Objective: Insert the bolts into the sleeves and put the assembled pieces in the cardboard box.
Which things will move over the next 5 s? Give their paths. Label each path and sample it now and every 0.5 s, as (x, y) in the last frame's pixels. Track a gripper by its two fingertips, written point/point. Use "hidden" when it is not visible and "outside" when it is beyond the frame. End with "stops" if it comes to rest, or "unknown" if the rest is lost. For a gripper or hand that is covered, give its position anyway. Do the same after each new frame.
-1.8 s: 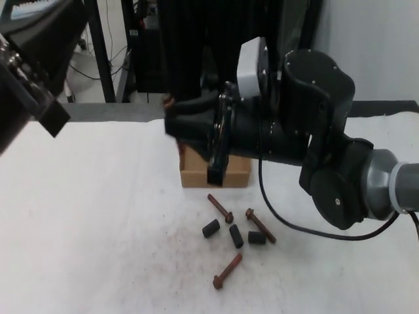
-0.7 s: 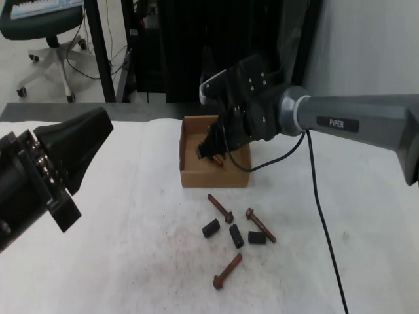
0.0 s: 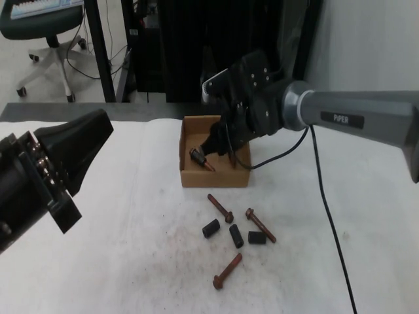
rusty bolt with black sleeve: (230, 152) (227, 152) (225, 152) hidden (217, 153) stops
rusty bolt: (227, 271) (227, 271) (227, 271) (227, 271) (227, 271) (227, 271) (227, 271) (225, 269) (239, 153) (282, 85) (314, 83)
left gripper: (102, 113)/(111, 128) (108, 129)/(115, 144) (113, 144)/(119, 160) (113, 144)/(119, 160) (115, 145)/(120, 161) (115, 145)/(120, 161) (117, 148)/(122, 164) (117, 148)/(122, 164) (129, 184)/(131, 197) (179, 191)/(184, 200) (203, 199)/(213, 208)
right gripper: (202, 150)/(215, 132) (226, 198)/(238, 184) (249, 247)/(261, 235) (217, 275)/(230, 262) (229, 284)/(219, 264) (224, 278)/(219, 264) (227, 288)/(221, 271) (226, 284)/(220, 273) (236, 160)/(233, 146) (274, 85)/(273, 70) (306, 82)/(304, 67)

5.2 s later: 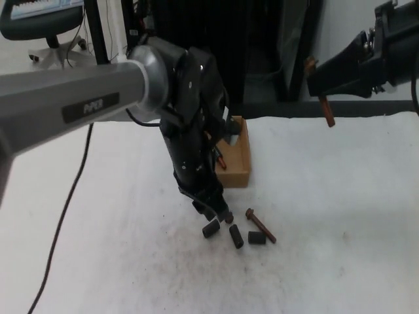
rusty bolt: (319, 92) (321, 95) (322, 98) (322, 99) (322, 99) (324, 109) (324, 109) (324, 109) (319, 82) (298, 38) (255, 57)
left gripper: (199, 208)/(210, 217) (207, 230)/(223, 246) (206, 229)/(219, 244) (206, 230)/(216, 247) (206, 231)/(215, 247) (209, 232)/(216, 245) (209, 232)/(216, 245) (210, 232)/(216, 243) (206, 222)/(213, 226) (172, 129)/(177, 143) (169, 138)/(174, 157)
right gripper: (312, 91)/(310, 76) (312, 95)/(310, 79) (313, 98)/(311, 83) (313, 99)/(311, 84) (313, 99)/(311, 84) (315, 109)/(312, 94) (315, 109)/(312, 94) (315, 109)/(312, 94) (312, 82)/(310, 67) (294, 29)/(296, 14) (250, 48)/(253, 32)

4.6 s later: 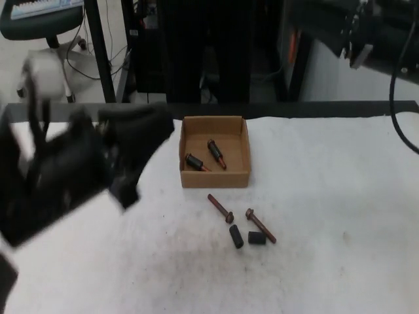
rusty bolt: (294, 29) (245, 64) (196, 99) (180, 111) (173, 118) (164, 122) (156, 116) (157, 107) (158, 106) (164, 107) (167, 110)
black sleeve: hidden hidden (173, 197) (171, 191) (170, 183) (168, 175) (165, 168) (162, 156) (159, 150) (160, 151) (160, 154)
left gripper: (165, 110)/(170, 127) (170, 145)/(175, 164) (175, 181)/(180, 201) (173, 181)/(180, 203) (170, 173)/(178, 195) (166, 165)/(176, 188) (163, 158)/(174, 181) (158, 144)/(171, 166) (156, 138)/(169, 160) (157, 140)/(170, 162) (158, 143)/(171, 165)
right gripper: (291, 18)/(293, 4) (240, 55)/(243, 39) (190, 93)/(193, 73) (173, 107)/(177, 87) (165, 115)/(170, 95) (156, 120)/(162, 101) (147, 113)/(154, 93) (148, 104)/(155, 84) (149, 103)/(157, 83) (155, 106)/(164, 87) (159, 109)/(167, 90)

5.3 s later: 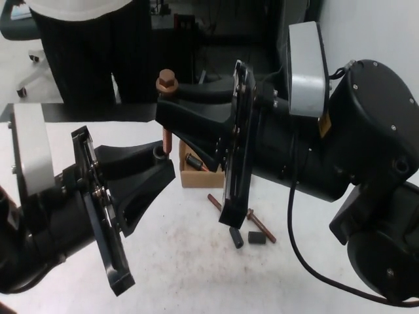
rusty bolt: (167, 111) (167, 112) (162, 117) (157, 133) (159, 156) (161, 166) (164, 147) (200, 104) hidden hidden hidden
black sleeve: (161, 156) (161, 156) (161, 158) (159, 158) hidden (161, 158) (164, 137) (202, 97) hidden hidden hidden
left gripper: (159, 145)/(172, 168) (159, 145)/(172, 168) (159, 147)/(172, 169) (157, 148)/(170, 169) (158, 145)/(171, 166) (158, 143)/(171, 165) (164, 125)/(174, 141) (200, 89)/(207, 101) (204, 99)/(214, 109) (208, 108)/(222, 118) (212, 118)/(229, 126)
right gripper: (158, 111)/(167, 91) (158, 111)/(166, 92) (153, 116)/(161, 97) (150, 132)/(156, 114) (146, 143)/(156, 111) (151, 120)/(166, 83) (238, 16)/(252, 0) (276, 154)/(272, 141) (299, 174)/(295, 162) (321, 194)/(318, 182) (343, 213)/(341, 203)

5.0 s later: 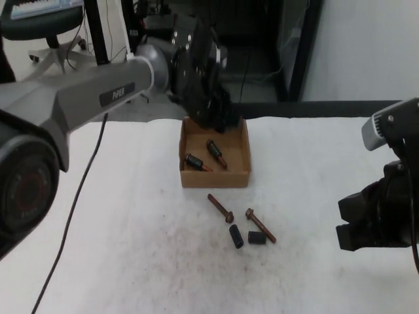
left gripper: (212, 118)/(229, 126) (189, 174)/(205, 182) (166, 231)/(180, 238) (143, 263)/(157, 270) (128, 239)/(140, 249) (123, 221)/(136, 231) (124, 221)/(137, 230) (125, 221)/(138, 231) (128, 223)/(141, 233) stops
right gripper: (343, 213)/(341, 203) (328, 214)/(326, 203) (313, 214)/(310, 203) (290, 203)/(289, 192) (263, 190)/(269, 174) (255, 202)/(262, 187) (249, 221)/(257, 205) (248, 224)/(256, 209) (249, 217)/(256, 203) (247, 220)/(255, 205) (246, 230)/(255, 215)

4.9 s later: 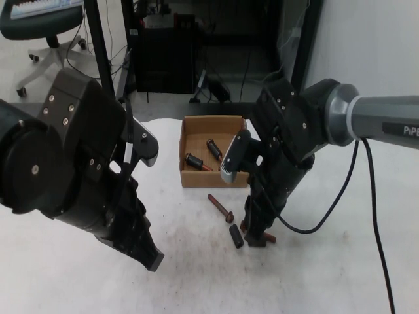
rusty bolt: (258, 232) (257, 232) (256, 229) (256, 229) (256, 229) (256, 229) (256, 229) (254, 226) (251, 222) (282, 183) (336, 121)
left gripper: (129, 224)/(142, 234) (129, 224)/(142, 234) (129, 224)/(142, 234) (129, 223)/(142, 233) (131, 222)/(144, 232) (131, 222)/(144, 232) (132, 222)/(145, 232) (132, 222)/(145, 232) (131, 222)/(144, 232) (161, 213)/(175, 223) (212, 198)/(227, 207)
right gripper: (246, 228)/(255, 213) (245, 236)/(254, 220) (245, 232)/(253, 218) (246, 230)/(253, 217) (247, 223)/(254, 210) (247, 218)/(255, 204) (247, 222)/(255, 208) (245, 223)/(252, 210) (242, 223)/(248, 211) (272, 185)/(276, 172) (326, 122)/(326, 106)

